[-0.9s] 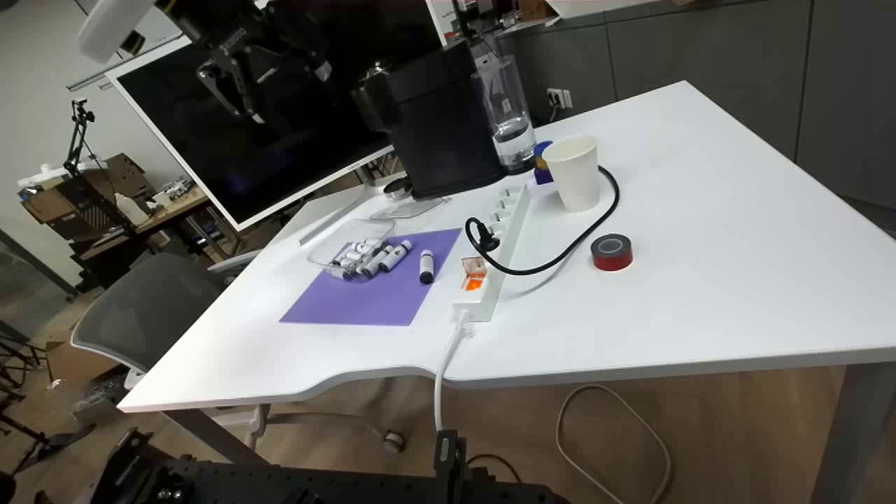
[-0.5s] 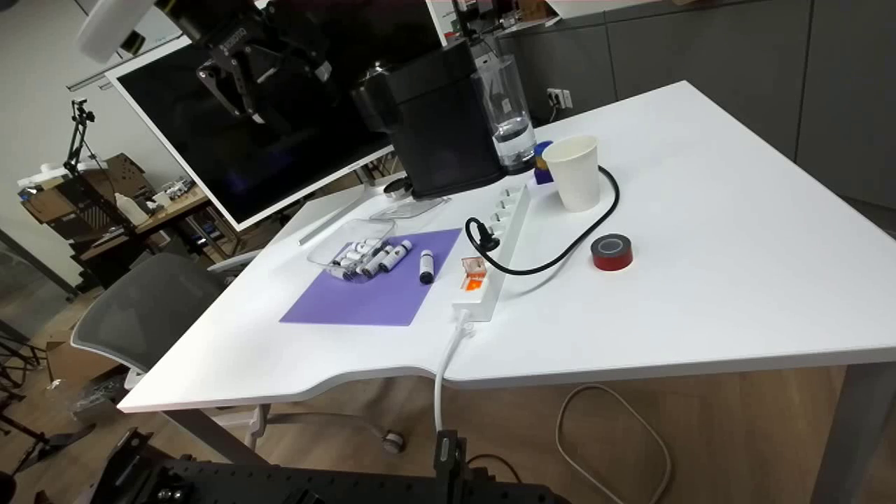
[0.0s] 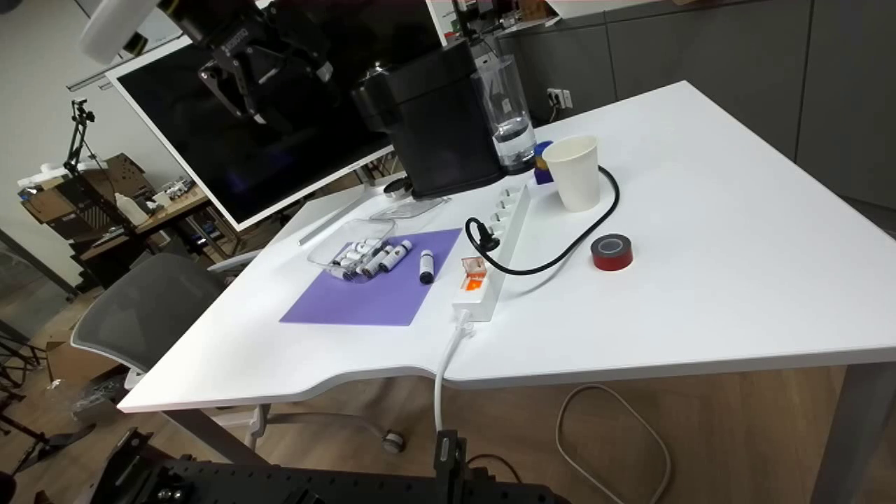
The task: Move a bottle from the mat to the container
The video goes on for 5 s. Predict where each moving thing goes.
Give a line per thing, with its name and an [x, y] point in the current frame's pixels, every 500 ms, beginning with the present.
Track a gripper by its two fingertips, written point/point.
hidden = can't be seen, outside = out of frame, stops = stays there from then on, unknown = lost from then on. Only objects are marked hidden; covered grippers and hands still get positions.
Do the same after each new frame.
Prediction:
small white bottle with dark cap: [427, 266] [427, 266] [427, 266] [427, 266] [427, 266] [427, 264] [414, 239] [374, 210] [360, 235] [353, 250] [354, 253]
black two-finger gripper: [262, 122]/[328, 78] [317, 179]/[376, 144] [372, 235]/[424, 210] [388, 251]/[436, 230] [403, 267]/[448, 251] [420, 269]/[436, 262] [407, 242]/[424, 235] [366, 213]/[383, 204] [351, 236]/[369, 226] [342, 237]/[369, 222] [340, 221]/[381, 196]

